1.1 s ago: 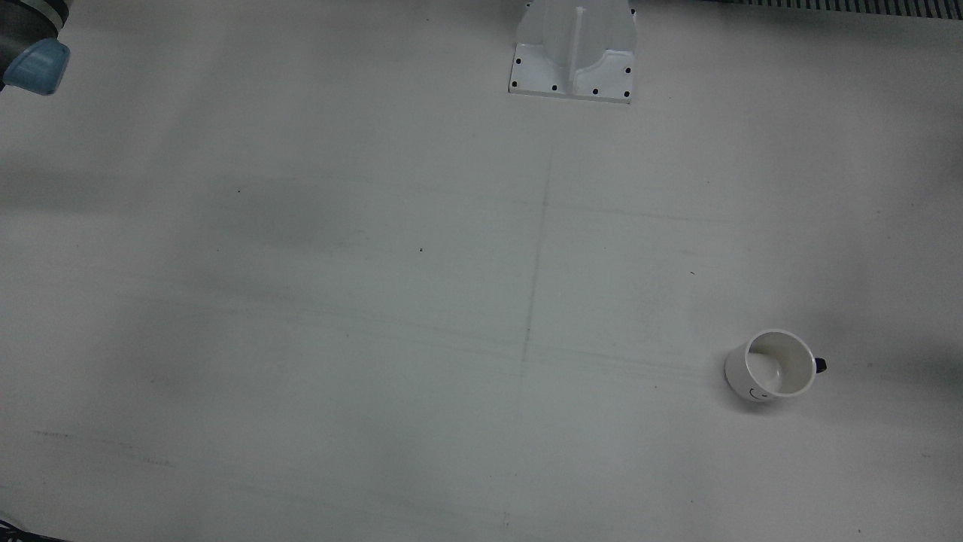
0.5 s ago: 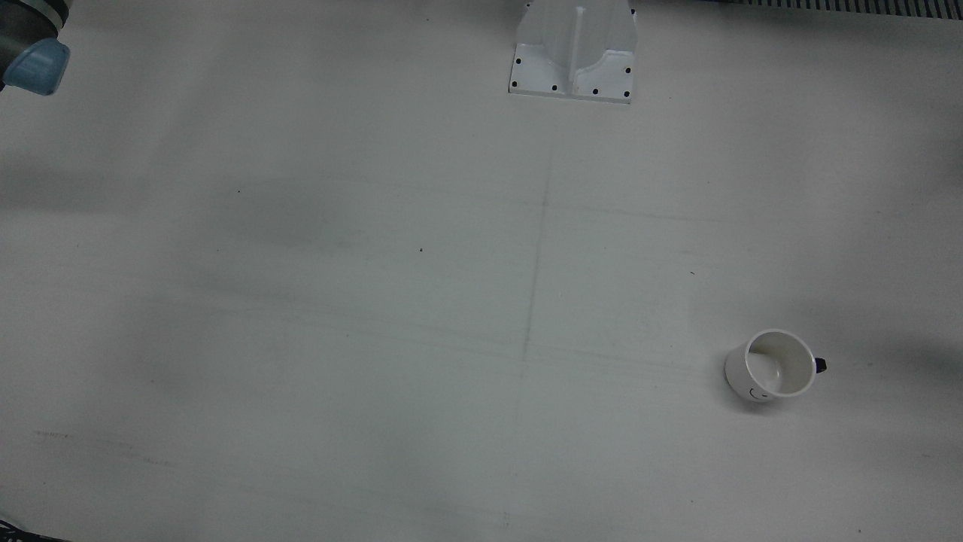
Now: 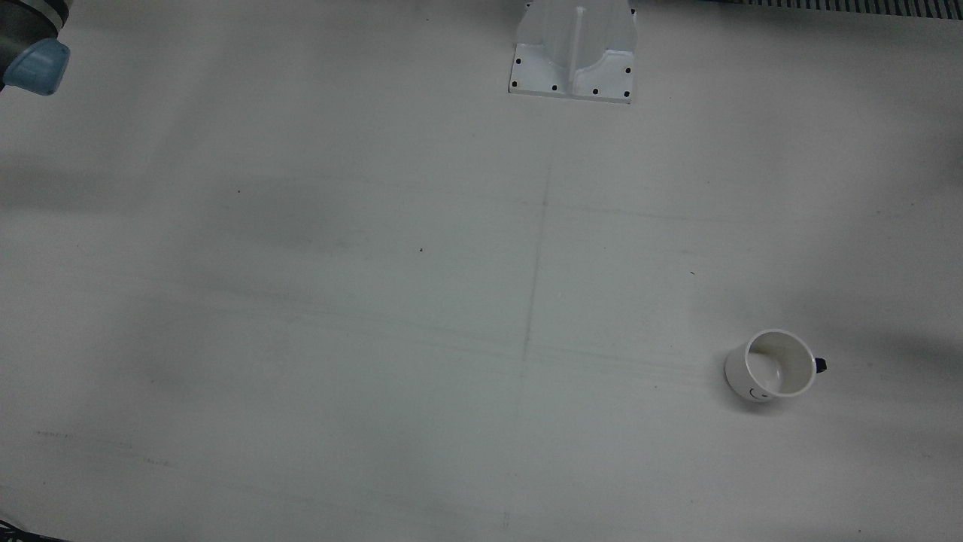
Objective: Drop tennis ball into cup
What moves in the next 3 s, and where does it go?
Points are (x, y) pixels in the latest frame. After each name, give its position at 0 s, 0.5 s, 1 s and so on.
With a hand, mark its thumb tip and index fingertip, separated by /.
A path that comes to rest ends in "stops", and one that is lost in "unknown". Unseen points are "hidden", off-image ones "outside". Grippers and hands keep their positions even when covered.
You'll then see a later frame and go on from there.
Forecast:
yellow-green tennis ball: hidden hidden (897, 360) (857, 339) (818, 328) (786, 354) (764, 370)
five-fingered robot hand: outside outside (826, 315)/(820, 371) (797, 294)/(785, 351) (776, 278)/(762, 348) (781, 276)/(777, 400) (784, 274)/(787, 434)

